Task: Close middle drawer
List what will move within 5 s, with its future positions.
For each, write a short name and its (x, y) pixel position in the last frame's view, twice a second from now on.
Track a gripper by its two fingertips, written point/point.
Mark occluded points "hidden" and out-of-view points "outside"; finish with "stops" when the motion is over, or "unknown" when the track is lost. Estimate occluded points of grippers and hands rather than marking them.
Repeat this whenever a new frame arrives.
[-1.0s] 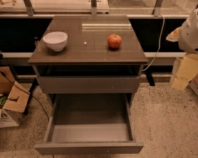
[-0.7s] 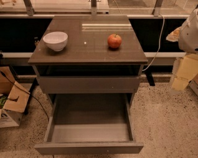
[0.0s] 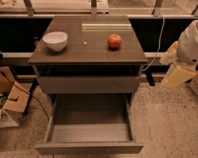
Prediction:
robot gripper: (160, 61)/(162, 85) (151, 92)/(152, 97) (149, 102)/(150, 106) (145, 108)/(145, 113) (142, 117)/(142, 122) (138, 128)/(138, 131) (135, 138)/(135, 141) (131, 141)/(131, 144) (128, 143)/(127, 146) (124, 145)/(123, 147) (121, 146)/(120, 149)

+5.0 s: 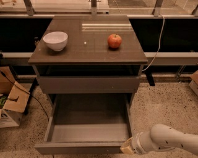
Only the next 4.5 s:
gray drawer: (90, 125) (90, 121) (90, 119) (90, 118) (90, 115) (90, 112) (90, 108) (90, 105) (91, 103) (91, 101)
robot gripper: (121, 146)/(120, 149) (120, 144)/(119, 147) (119, 143)/(119, 146) (116, 140)/(116, 143) (114, 136)/(114, 138) (112, 131)/(112, 133) (110, 126)/(110, 128) (108, 120)/(108, 122) (107, 116)/(108, 118) (107, 114)/(106, 116)

